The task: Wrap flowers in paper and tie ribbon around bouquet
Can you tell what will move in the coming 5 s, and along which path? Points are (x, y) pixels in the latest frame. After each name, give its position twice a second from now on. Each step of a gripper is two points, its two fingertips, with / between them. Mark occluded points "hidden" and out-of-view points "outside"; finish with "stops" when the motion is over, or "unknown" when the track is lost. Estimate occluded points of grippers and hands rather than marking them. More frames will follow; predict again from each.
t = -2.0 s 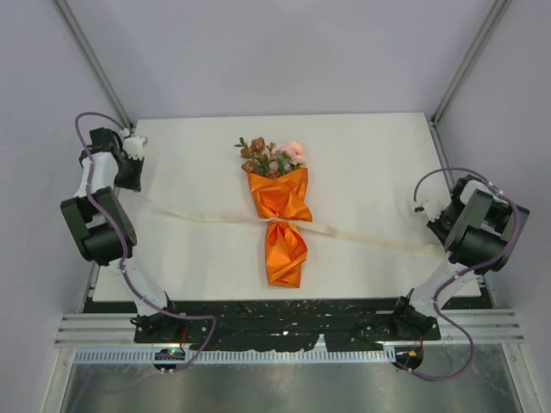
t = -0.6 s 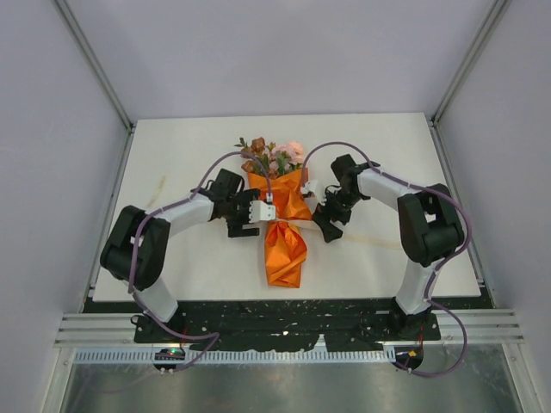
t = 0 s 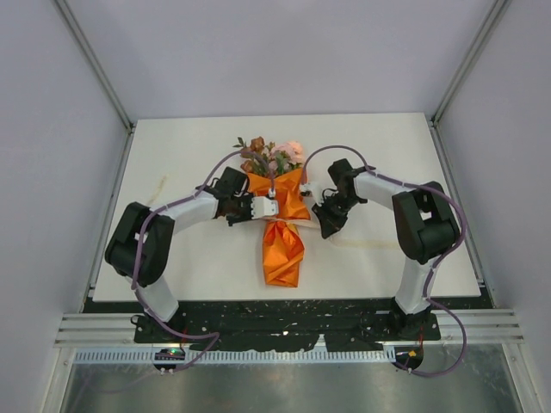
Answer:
cream ribbon: (280, 219) (277, 214) (287, 217) (298, 220) (307, 223) (307, 223) (307, 223) (307, 223) (307, 223) (307, 223) (313, 223)
robot's left gripper: (244, 217)/(244, 217) (234, 210)/(234, 210) (211, 201)/(216, 219) (202, 187)/(212, 203) (159, 183)/(176, 187) (163, 189)/(180, 192) (162, 187)/(179, 189) (162, 185)/(179, 187) (162, 184)/(179, 186) (161, 184)/(178, 185) (168, 192)/(189, 200)
robot's right gripper: (325, 237)/(325, 236) (327, 230)/(327, 230) (326, 241)/(337, 231) (299, 211)/(305, 198) (228, 231)/(232, 218) (225, 228)/(230, 215) (230, 225)/(230, 225) (226, 227)/(230, 211) (229, 233)/(231, 223) (235, 230)/(236, 230) (241, 207)/(241, 206)

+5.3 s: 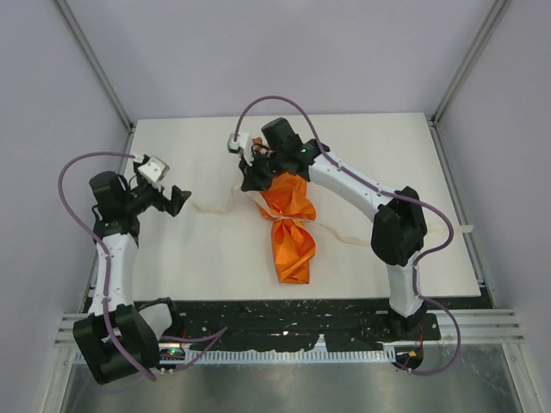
cream ribbon: (317, 224) (322, 226) (327, 228) (327, 228) (327, 228) (327, 228) (327, 228) (327, 228) (326, 228) (325, 227) (313, 219)
robot's left gripper: (167, 173)/(190, 192) (230, 191)/(236, 212) (254, 204)/(255, 213) (255, 201)/(255, 201) (249, 198)/(250, 201) (252, 195)/(255, 217) (263, 202)/(263, 214) (263, 206)/(263, 206) stops
robot's right gripper: (241, 190)/(242, 190) (250, 200)/(250, 200) (255, 206)/(255, 205) (265, 209)/(268, 193) (260, 204)/(260, 204) (261, 208)/(261, 208) (262, 212)/(262, 212) (310, 204)/(316, 189) (427, 230)/(445, 213) (431, 236)/(437, 229) (397, 183)/(397, 182)

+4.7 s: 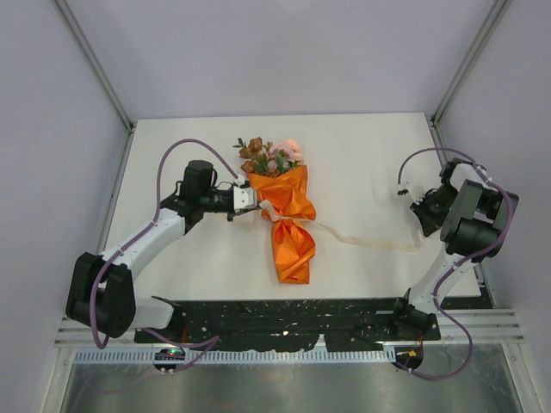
cream ribbon: (325, 227) (302, 210) (265, 202) (273, 211) (272, 219) stops
robot's left gripper: (264, 207)/(264, 207) (262, 215)/(262, 215) (260, 220)/(260, 220) (262, 216)/(262, 216) (262, 216)/(262, 216) (262, 213)/(262, 213) (262, 213)/(262, 213) (241, 203)/(241, 213) (257, 208)/(254, 222) (266, 212)/(260, 229) (259, 210)/(259, 210)
robot's right gripper: (425, 235)/(425, 234) (317, 140)/(318, 139) (209, 145)/(214, 139) (278, 185)/(285, 176) (255, 174)/(260, 164) (283, 212)/(287, 200) (261, 213)/(262, 206) (275, 229)/(275, 229) (280, 235)/(280, 235) (284, 236)/(284, 236) (286, 235)/(286, 234)

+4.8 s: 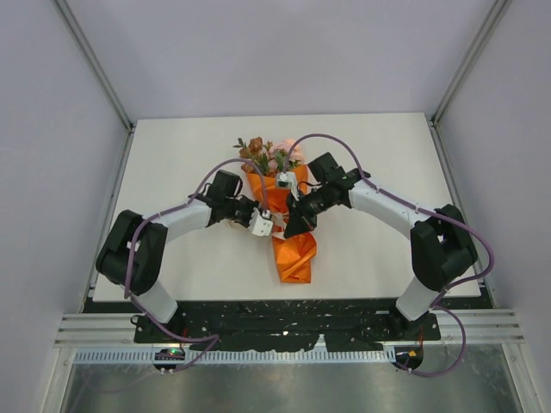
cream ribbon: (274, 221) (267, 218) (259, 210) (262, 219) (282, 214) (291, 209) (291, 216) (290, 222) stops
robot's left gripper: (265, 214)/(265, 214) (211, 186)/(211, 186) (149, 200)/(149, 200) (201, 238)/(201, 238) (313, 207)/(313, 207) (355, 182)/(355, 182) (347, 203)/(347, 203) (333, 206)/(320, 221) (261, 171)/(261, 187) (239, 185)/(242, 198) (246, 194)/(248, 203)
robot's right gripper: (285, 236)/(285, 235) (287, 213)/(287, 213) (291, 193)/(291, 192) (289, 187)/(290, 187) (286, 187)/(286, 186) (289, 184)/(290, 184) (290, 185)/(290, 185) (290, 186)/(291, 186) (284, 186)/(284, 186) (257, 222)/(257, 218) (284, 212)/(285, 201)

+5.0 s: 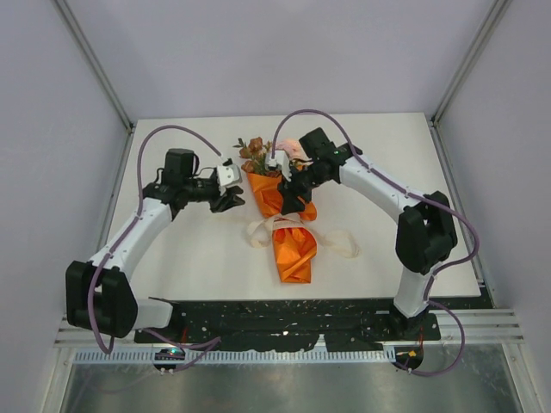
robot's left gripper: (244, 193)/(246, 202) (253, 192)/(257, 198) (259, 185)/(261, 188) (277, 195)/(278, 196) (288, 211)/(289, 211) (289, 219)/(291, 221) (287, 219)/(289, 222) (288, 224)/(288, 224) (285, 208)/(285, 208) (287, 198)/(287, 198) (288, 199)/(288, 199)
robot's right gripper: (281, 214)/(282, 203) (285, 220)/(286, 210) (284, 212)/(284, 211) (288, 218)/(288, 218) (289, 218)/(289, 218) (290, 219)/(289, 219) (289, 219)/(289, 219) (291, 223)/(291, 223) (291, 225)/(291, 223) (293, 220)/(294, 207) (264, 237)/(263, 212)

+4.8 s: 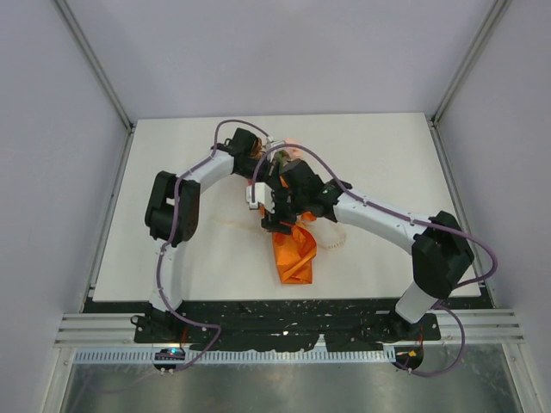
robot's left gripper: (288, 199)/(288, 199) (288, 199)/(288, 199) (288, 201)/(288, 201) (286, 200)/(286, 200) (282, 198)/(282, 198) (282, 198)/(282, 198) (282, 198)/(282, 198) (277, 200)/(277, 200) (252, 201)/(252, 201) (231, 203)/(231, 203) (229, 205)/(229, 205)
robot's right gripper: (268, 231)/(268, 209) (262, 240)/(257, 215) (262, 231)/(261, 226) (267, 221)/(267, 221) (300, 223)/(300, 222) (285, 234)/(284, 219) (282, 233)/(282, 227) (291, 226)/(291, 226) (325, 240)/(325, 239) (345, 251)/(345, 251) (345, 250)/(345, 250)

